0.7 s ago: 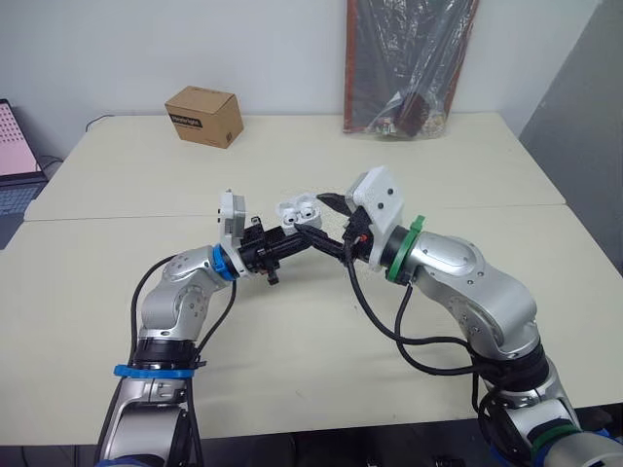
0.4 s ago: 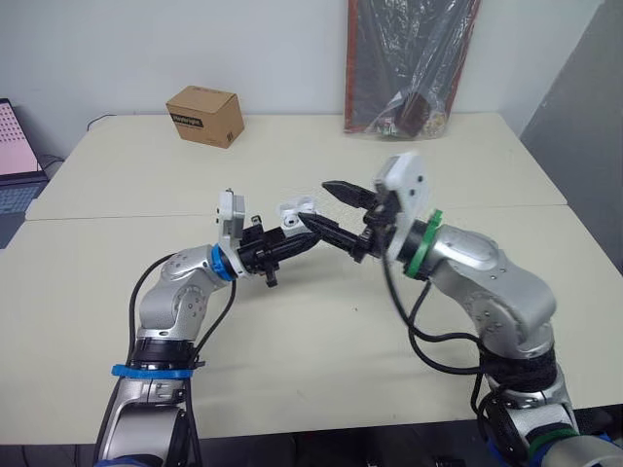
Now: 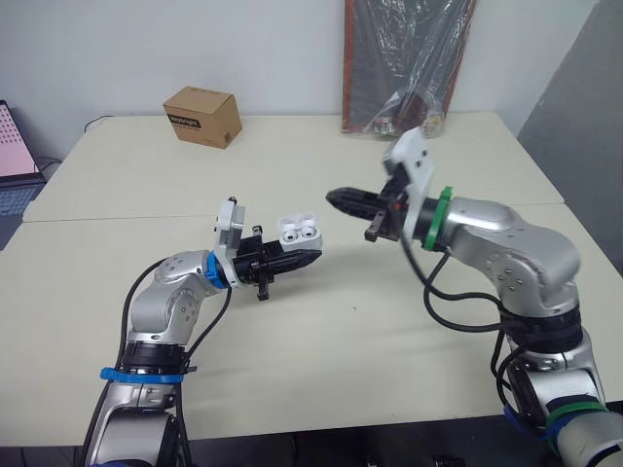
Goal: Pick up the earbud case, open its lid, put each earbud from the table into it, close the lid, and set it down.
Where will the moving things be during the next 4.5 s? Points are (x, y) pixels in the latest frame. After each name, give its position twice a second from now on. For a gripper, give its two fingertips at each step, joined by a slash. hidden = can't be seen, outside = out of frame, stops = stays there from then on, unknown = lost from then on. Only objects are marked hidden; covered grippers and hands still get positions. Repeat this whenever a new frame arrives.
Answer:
white earbud case: (301, 236) (303, 244) (306, 245) (304, 238) (304, 255) (304, 258) (305, 259) (303, 259) (300, 260) (297, 261)
left gripper: (322, 252)/(317, 248) (323, 258)/(319, 253) (326, 258)/(321, 253) (322, 250)/(318, 245) (318, 266)/(314, 261) (318, 268)/(314, 263) (324, 269)/(315, 259) (309, 281)/(292, 268) (278, 303)/(253, 288) (246, 324)/(214, 308)
right gripper: (326, 197)/(329, 194) (311, 211)/(314, 208) (302, 216)/(305, 213) (340, 218)/(343, 214) (359, 248)/(362, 245) (361, 253)/(363, 250) (361, 256)/(363, 253) (364, 268)/(366, 265) (370, 287)/(372, 284) (376, 306)/(379, 303)

